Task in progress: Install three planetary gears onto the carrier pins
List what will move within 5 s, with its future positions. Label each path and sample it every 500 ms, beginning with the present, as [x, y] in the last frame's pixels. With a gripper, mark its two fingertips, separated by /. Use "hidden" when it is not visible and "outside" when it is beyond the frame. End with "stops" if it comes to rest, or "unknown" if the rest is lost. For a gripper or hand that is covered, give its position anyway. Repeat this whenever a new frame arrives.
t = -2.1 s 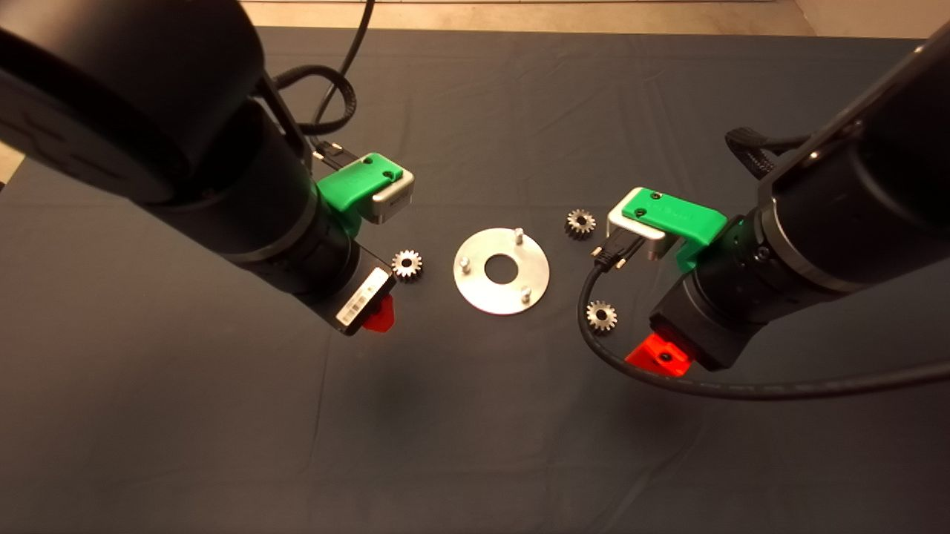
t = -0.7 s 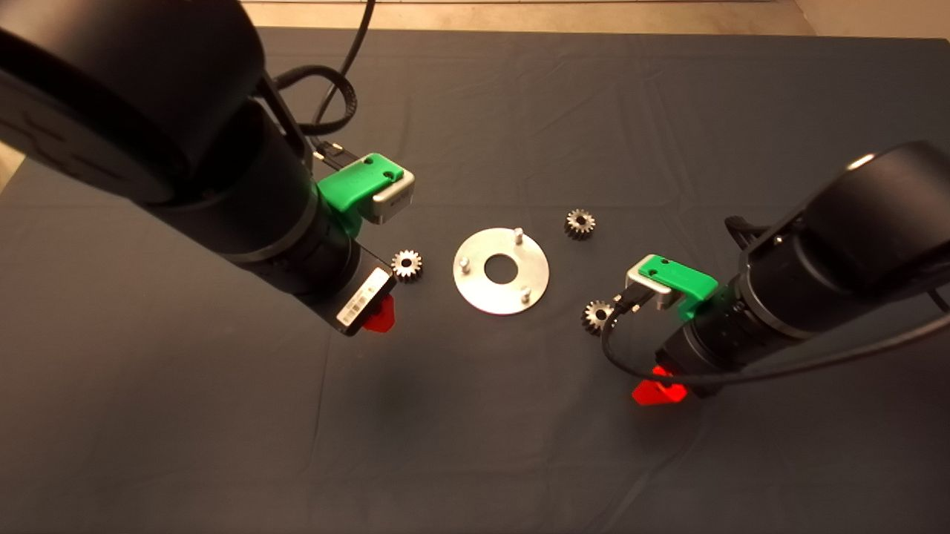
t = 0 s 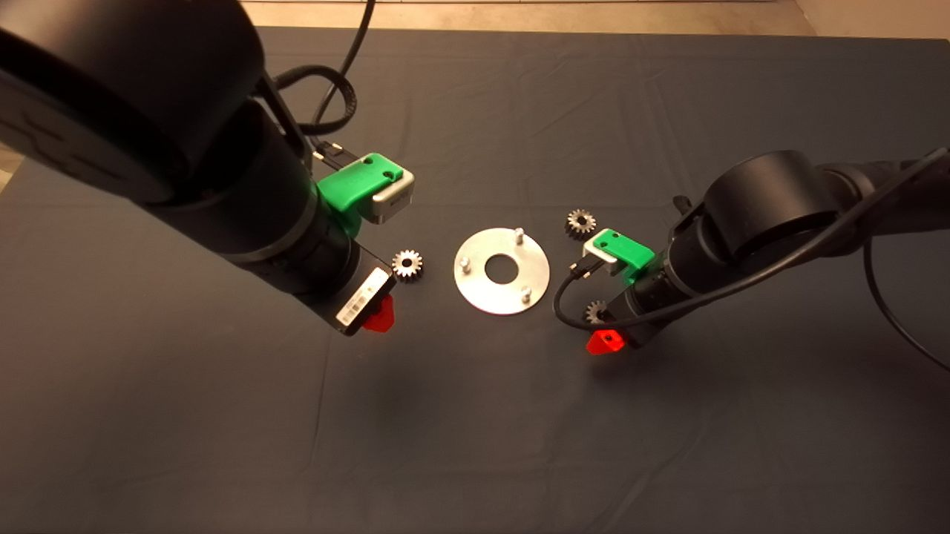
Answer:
robot's right gripper: [596, 347]/[644, 307] [585, 346]/[632, 305] [585, 337]/[630, 297] [585, 343]/[629, 303] [587, 344]/[625, 309] [589, 346]/[622, 315] [589, 339]/[618, 313] [591, 332]/[614, 309] stops

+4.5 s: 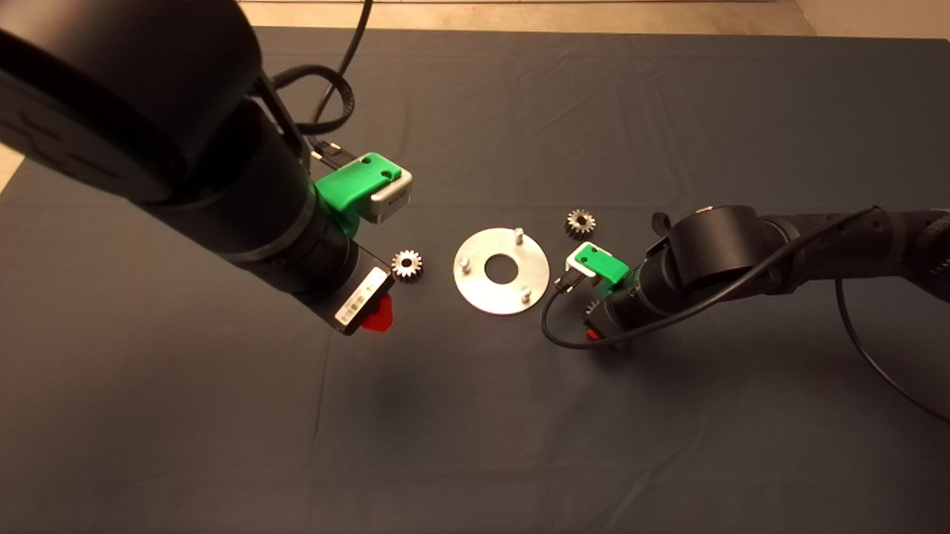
small silver gear: [600, 316] [590, 299] [569, 283] [551, 277] [541, 277] [532, 277] [530, 282] [530, 294] [528, 294] [526, 291] [524, 286]
robot's right gripper: [594, 328]/[610, 312] [591, 326]/[606, 310] [563, 294]/[578, 276] [546, 293]/[561, 274] [540, 293]/[555, 274] [529, 294]/[544, 275] [528, 300]/[543, 282] [527, 311]/[542, 294] [525, 307]/[540, 289] [522, 301]/[538, 284] [519, 293]/[535, 275]

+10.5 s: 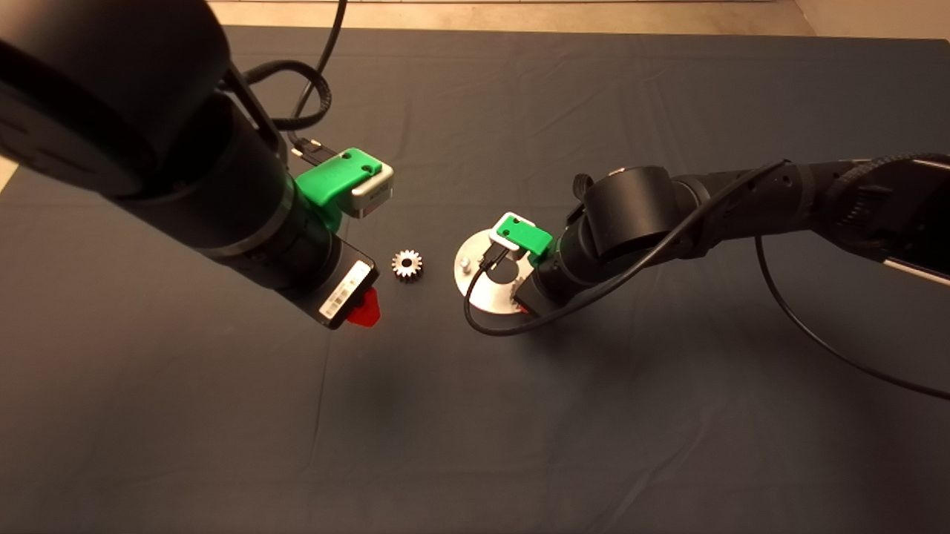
robot's right gripper: [524, 304]/[544, 279] [524, 281]/[544, 256] [563, 229]/[583, 208] [583, 211]/[602, 190] [580, 211]/[599, 190] [565, 218]/[584, 196] [565, 217]/[587, 193] [564, 211]/[589, 186] [562, 219]/[586, 195] [566, 221]/[590, 198] [581, 233]/[605, 211]

